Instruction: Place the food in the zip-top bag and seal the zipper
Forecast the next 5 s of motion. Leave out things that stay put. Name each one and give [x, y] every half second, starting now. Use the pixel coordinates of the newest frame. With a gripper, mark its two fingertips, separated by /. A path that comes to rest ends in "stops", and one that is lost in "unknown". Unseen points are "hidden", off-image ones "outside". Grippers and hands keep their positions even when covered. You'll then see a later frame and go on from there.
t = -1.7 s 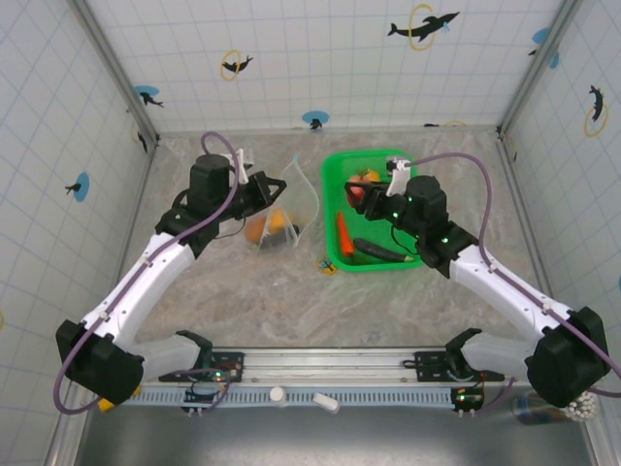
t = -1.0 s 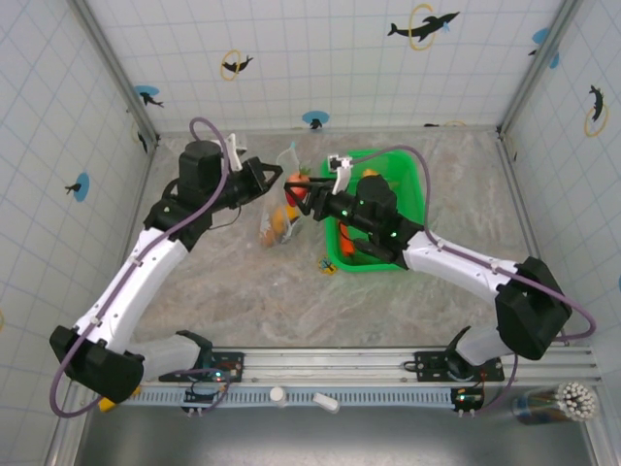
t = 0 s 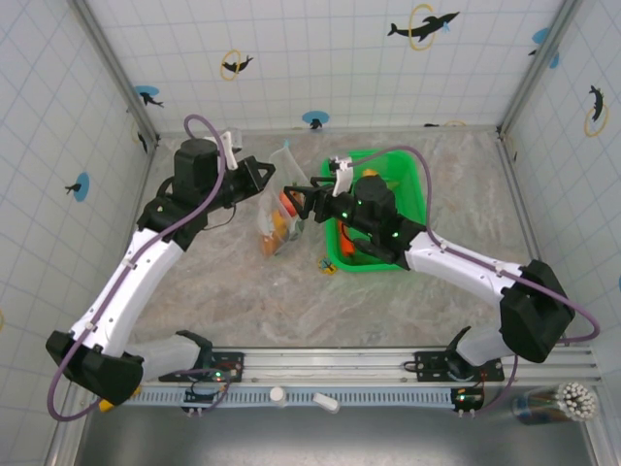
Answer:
clear zip-top bag: [283, 200] [273, 204] [262, 208] stops
red pomegranate: [291, 201] [265, 218] [239, 236] [231, 242] stops
round orange fruit: [370, 178] hidden hidden hidden hidden hidden [334, 171] [305, 188] [279, 197] [268, 206] [263, 221]
yellow-orange fruit: [278, 223] [269, 220] [259, 218] stops
brown potato: [271, 243] [253, 236] [236, 230] stops
small dark food piece: [293, 230] [280, 231] [266, 232] [262, 231] [264, 231] stops
robot's left gripper: [273, 168]/[273, 168] [257, 170]/[257, 170] [243, 165]/[243, 165] [274, 185]/[275, 185] [277, 184]/[277, 184] [277, 186]/[277, 186] [276, 186]/[276, 186] [275, 186]/[275, 186] [274, 185]/[274, 185] [267, 181]/[268, 181] [266, 180]/[266, 180]
robot's right gripper: [287, 188]/[311, 181] [290, 177]/[313, 170] [342, 168]/[367, 168] [354, 177]/[379, 174] [360, 178]/[375, 176] [367, 176]/[383, 175] [343, 165]/[358, 164] [288, 187]/[300, 185] [269, 202]/[283, 202] [278, 185]/[306, 183] [272, 191]/[302, 185]

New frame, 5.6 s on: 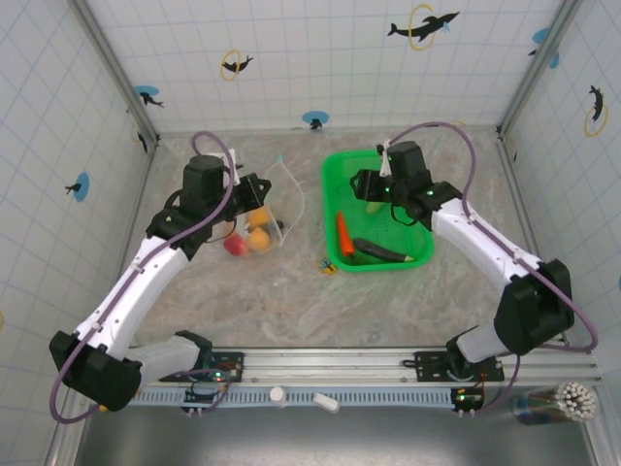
red pomegranate: [236, 244] [236, 244] [237, 245] [237, 245] [237, 245] [237, 245] [236, 244] [245, 247] [249, 248] [258, 250] [259, 250]
round orange fruit: [258, 239] [259, 240] [259, 241] [259, 241] [259, 241] [259, 241] [258, 240] [267, 241] [270, 242] [277, 245] [275, 247]
light green gourd: [383, 198] [383, 198] [383, 198] [383, 198] [383, 198] [382, 197] [375, 189] [323, 170] [298, 175] [295, 210] [292, 217]
yellow-orange fruit: [257, 217] [260, 218] [261, 218] [261, 218] [261, 218] [261, 218] [260, 218] [272, 220] [276, 220] stops
brown potato: [233, 229] [233, 230] [234, 231] [234, 231] [234, 231] [234, 231] [234, 231] [245, 231] [249, 231] [258, 233] [259, 233]
small dark food piece: [270, 229] [271, 230] [272, 230] [272, 230] [272, 230] [272, 230] [271, 230] [280, 231] [283, 231] hidden hidden
robot's right gripper: [351, 180]/[374, 182] [374, 175]/[394, 188] [373, 184]/[392, 199] [381, 183]/[396, 198] [380, 184]/[391, 195] [384, 190]/[390, 195] [377, 178]/[383, 184] [320, 159]/[327, 155] [295, 174]/[301, 169] [286, 180]/[304, 173] [287, 177]/[306, 170]

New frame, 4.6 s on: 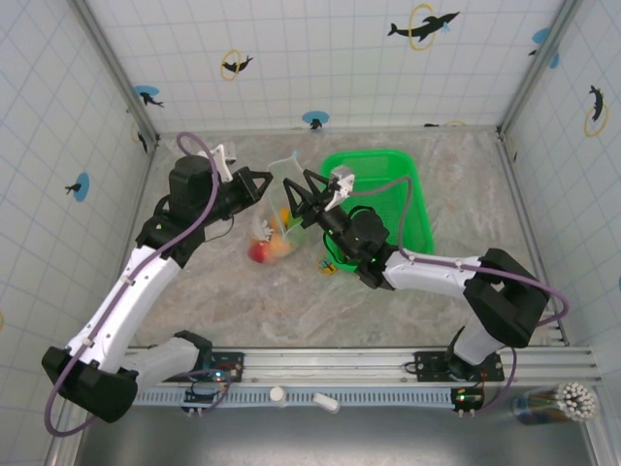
light green gourd: [295, 218] [290, 216] [284, 216] [286, 225] [287, 231] [287, 231] [287, 232] [288, 232] [288, 230] stops
dark purple eggplant: hidden hidden [381, 251] [381, 251] [382, 249] [374, 225] [355, 175] [316, 155] [291, 160] [287, 185] [283, 211]
yellow-orange fruit: [282, 218] [277, 216] [271, 214] [274, 217] [276, 218] [276, 219] [275, 220] [276, 221] [276, 220] [272, 219] [268, 218]
robot's left gripper: [271, 176]/[271, 176] [264, 174]/[264, 174] [254, 169]/[254, 169] [256, 178]/[256, 178] [255, 178]/[255, 178] [254, 178]/[254, 178] [257, 179]/[257, 178] [259, 178]/[259, 178] [261, 175]/[261, 175] stops
robot's right gripper: [287, 180]/[305, 172] [290, 171]/[309, 163] [355, 167]/[373, 164] [357, 241]/[375, 224] [371, 253]/[386, 238] [366, 234]/[372, 228] [348, 180]/[357, 175] [306, 151]/[313, 146] [284, 158]/[290, 153] [270, 175]/[284, 167] [269, 178]/[286, 168]

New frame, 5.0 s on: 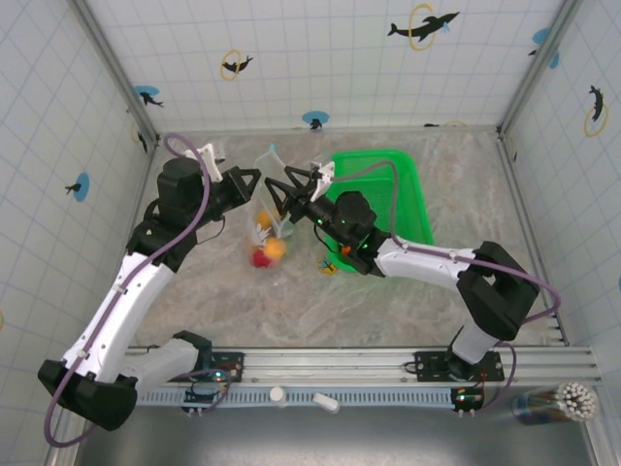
red pomegranate: [261, 256] [259, 253] [255, 245] [252, 246] [252, 246] [252, 246] [250, 246] [253, 247] [259, 249] [273, 249] [264, 248]
round orange fruit: [274, 249] [271, 244] [267, 239] [270, 243] [270, 243] [270, 243] [267, 244] [269, 244] [274, 246] [285, 239] [279, 238]
dark purple eggplant: [283, 211] [277, 226] [272, 217] [276, 219] [277, 219] [278, 219] [274, 218] [273, 219] [273, 221] hidden hidden
orange carrot with green leaves: [345, 239] [345, 239] [345, 239] [347, 239] [356, 234] [363, 196] [328, 160] [296, 159] [280, 173] [278, 196] [264, 210]
brown potato: [258, 240] [257, 236] [250, 230] [244, 234] [245, 234] [245, 234] [244, 234] [248, 235] [257, 239] hidden hidden
robot's left gripper: [259, 172]/[259, 172] [249, 167]/[250, 167] [259, 179]/[259, 179] [266, 181]/[266, 181] [268, 182]/[269, 182] [270, 179]/[270, 179] [269, 179]/[269, 179] [270, 177]/[270, 176] [268, 170]/[268, 170] [267, 163]/[267, 162] [260, 163]/[260, 163]
robot's right gripper: [269, 178]/[287, 168] [318, 140]/[338, 137] [347, 207]/[366, 207] [336, 228]/[354, 228] [348, 228]/[356, 227] [357, 184]/[362, 186] [315, 146]/[319, 144] [289, 148]/[293, 145] [276, 161]/[281, 158] [272, 173]/[284, 168] [275, 172]/[290, 165]

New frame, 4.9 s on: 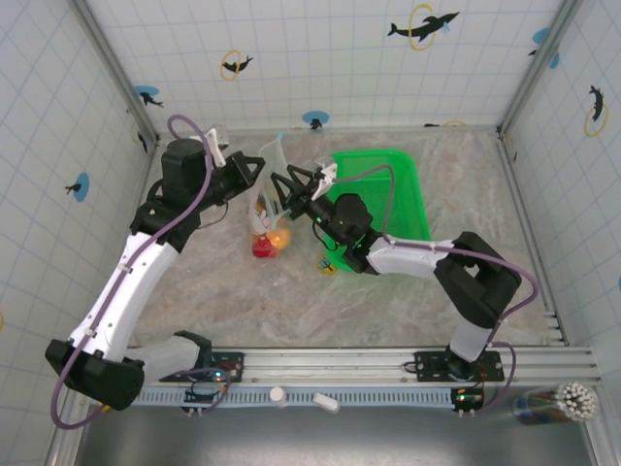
clear zip-top bag: [271, 197] [269, 203] [244, 187] [259, 208] [263, 215] [268, 218] [273, 213] [267, 208] [265, 195] [295, 186] [345, 190]
red pomegranate: [263, 247] [271, 253] [245, 239] [246, 249] [248, 250] [251, 250] [256, 251] [268, 247] [296, 229] [337, 212] [388, 212]
round orange fruit: [278, 237] [282, 241] [258, 227] [265, 246] [269, 251] [273, 252] [276, 249] [283, 237] [297, 210] [330, 191] [380, 191]
light green gourd: [283, 219] [284, 220] [255, 200] [271, 218] [274, 221] hidden hidden hidden [258, 233] [294, 233] [347, 238]
dark purple eggplant: hidden [270, 213] [244, 202] [258, 217] [263, 223] [266, 227] [268, 224] [268, 215] [268, 208] [294, 211] [346, 218]
orange carrot with green leaves: [265, 209] [262, 216] [240, 202] [249, 231] [256, 238] [268, 238] [273, 235] [274, 226] [280, 210] [311, 205] [363, 210]
green plastic basket: [376, 211] [376, 211] [376, 211] [376, 211] [398, 204] [431, 195] stops
yellow-orange fruit: hidden [262, 208] [236, 198] hidden hidden hidden hidden hidden hidden [290, 226] [340, 231]
brown potato: hidden [266, 243] [240, 230] [238, 241] [238, 243] [239, 241] [242, 242] [252, 244] [280, 237] [324, 227] [376, 230]
robot's left gripper: [263, 161]/[263, 161] [251, 166]/[251, 166] [234, 155]/[234, 155] [268, 182]/[268, 182] [271, 182]/[271, 182] [281, 194]/[281, 194] [289, 179]/[290, 179] [280, 174]/[280, 174] [241, 165]/[254, 153] [194, 183]/[225, 182] [240, 183]/[264, 189]
robot's right gripper: [274, 174]/[289, 167] [285, 159]/[300, 152] [323, 191]/[323, 191] [312, 225]/[313, 225] [340, 219]/[341, 219] [354, 207]/[369, 207] [299, 255]/[321, 239] [289, 218]/[303, 212] [265, 158]/[265, 158] [321, 134]/[321, 133] [365, 151]/[365, 151]

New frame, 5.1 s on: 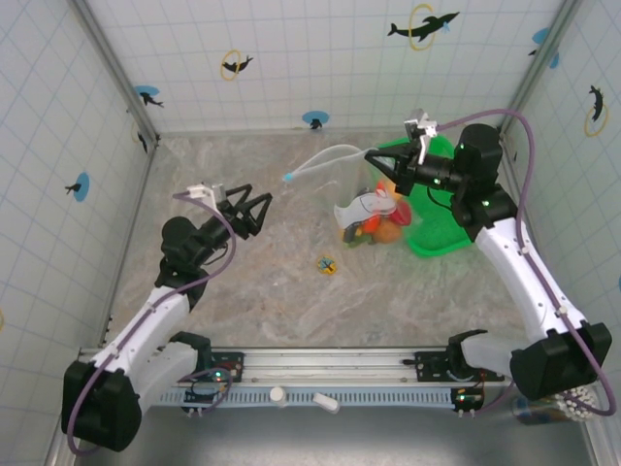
clear zip-top bag: [355, 191] [328, 198] [346, 193] [332, 201] [321, 221] [313, 235] stops
red pomegranate: [399, 213] [356, 236] [388, 216] [366, 234] [338, 245] [321, 251] hidden hidden hidden hidden hidden
round orange fruit: [390, 191] [359, 212] [380, 194] [361, 210] [345, 217] [335, 221] hidden hidden hidden hidden hidden
light green gourd: [358, 239] [311, 250] [349, 245] [329, 259] [310, 254] [298, 252] stops
dark purple eggplant: [356, 219] [314, 229] [346, 224] [328, 238] [317, 248] [310, 254] stops
orange carrot with green leaves: [374, 211] [338, 224] [364, 216] [348, 233] [336, 240] [327, 245] stops
yellow-orange fruit: [350, 232] [301, 244] [335, 240] [313, 251] [293, 257] [280, 260] stops
brown potato: [386, 231] [340, 249] [376, 234] [353, 251] hidden hidden hidden hidden hidden hidden hidden
small dark food piece: hidden [304, 220] hidden [314, 231] hidden hidden hidden hidden hidden hidden hidden
robot's left gripper: [251, 186]/[269, 195] [271, 185]/[278, 206] [297, 180]/[297, 189] [300, 187]/[300, 187] [305, 179]/[305, 179] [310, 231]/[310, 232] [315, 238]/[315, 238] [314, 237]/[314, 237] [315, 229]/[317, 238] [317, 233]/[317, 234] [315, 233]/[315, 233]
robot's right gripper: [366, 155]/[366, 155] [366, 159]/[366, 158] [366, 158]/[366, 157] [365, 160]/[370, 150] [356, 166]/[371, 145] [324, 223]/[329, 201] [314, 240]/[316, 222] [316, 230]/[316, 226] stops

